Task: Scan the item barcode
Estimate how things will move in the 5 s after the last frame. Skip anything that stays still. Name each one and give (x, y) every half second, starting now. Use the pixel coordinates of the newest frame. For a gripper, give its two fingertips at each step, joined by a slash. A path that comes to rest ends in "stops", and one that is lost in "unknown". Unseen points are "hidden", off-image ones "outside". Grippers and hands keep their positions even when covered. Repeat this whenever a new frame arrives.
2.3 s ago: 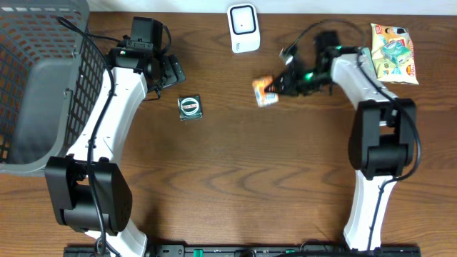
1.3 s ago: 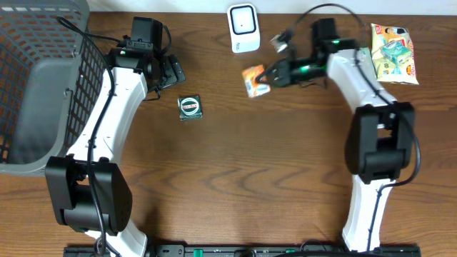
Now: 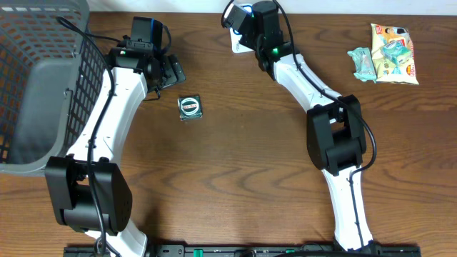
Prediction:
dark green box with round white label: (190, 107) (190, 107) (190, 107) (190, 107) (190, 107) (190, 107) (190, 107) (190, 107) (190, 108) (216, 104) (254, 107)
robot's left gripper: (142, 85)/(174, 74) (142, 85)/(174, 74) (142, 85)/(174, 74) (142, 85)/(174, 74) (142, 85)/(174, 74) (142, 85)/(174, 74) (152, 91)/(184, 79) (172, 101)/(204, 94) (175, 109)/(205, 104) (195, 108)/(216, 104) (239, 105)/(265, 104)
robot's right gripper: (248, 17)/(248, 17) (298, 6)/(298, 6) (379, 36)/(398, 29) (326, 26)/(356, 20) (223, 56)/(244, 51) (237, 70)/(268, 67) (303, 78)/(336, 82) (306, 76)/(339, 81) (306, 76)/(338, 81) (305, 76)/(337, 81) (302, 77)/(334, 82)

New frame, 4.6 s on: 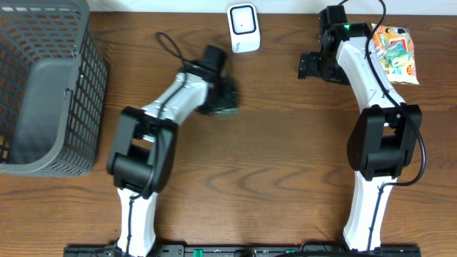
dark green box with round white label: (225, 103) (261, 108) (261, 108) (259, 107) (258, 107) (267, 109) (273, 110) (272, 110) hidden hidden (285, 109)
robot's left gripper: (217, 107)/(238, 104) (219, 96)/(247, 94) (148, 82)/(178, 70) stops
robot's right gripper: (304, 76)/(337, 81) (299, 78)/(330, 84) (260, 92)/(289, 100) (243, 102)/(268, 119) (249, 99)/(266, 113) (258, 110)/(276, 109) (259, 101)/(287, 87) (253, 106)/(283, 99) (267, 116)/(292, 111) (269, 108)/(298, 96) (264, 111)/(288, 93)

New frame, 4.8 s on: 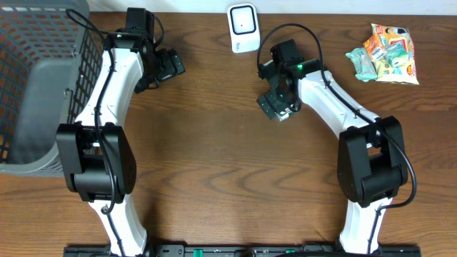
dark green box with round white label: (284, 109) (286, 109) (285, 107) (283, 101) (282, 100) (281, 99) (269, 79) (250, 45) (231, 10) (247, 12) hidden
robot's right gripper: (265, 109)/(290, 91) (267, 113)/(287, 98) (277, 109)/(291, 100) (272, 98)/(296, 86) (271, 89)/(299, 97) (274, 89)/(293, 105) (271, 87)/(284, 95) (254, 21)/(268, 25) (226, 4)/(241, 4) (243, 11)/(258, 11) (345, 12)/(367, 16)

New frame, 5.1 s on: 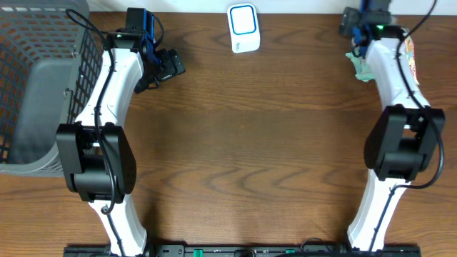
robot's right gripper: (351, 18)/(383, 25) (350, 45)/(385, 52) (340, 50)/(378, 56) (329, 100)/(369, 102) (329, 141)/(368, 144) (330, 161)/(370, 164) (326, 151)/(364, 150) (325, 145)/(363, 144) (331, 145)/(370, 145) stops

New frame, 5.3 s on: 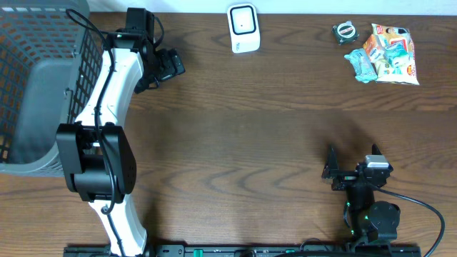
robot's left gripper: (149, 82)/(179, 70) (148, 94)/(179, 83) (165, 88)/(198, 86) (149, 123)/(185, 130) (136, 153)/(172, 159) (132, 146)/(168, 150) (126, 144)/(163, 146) stops

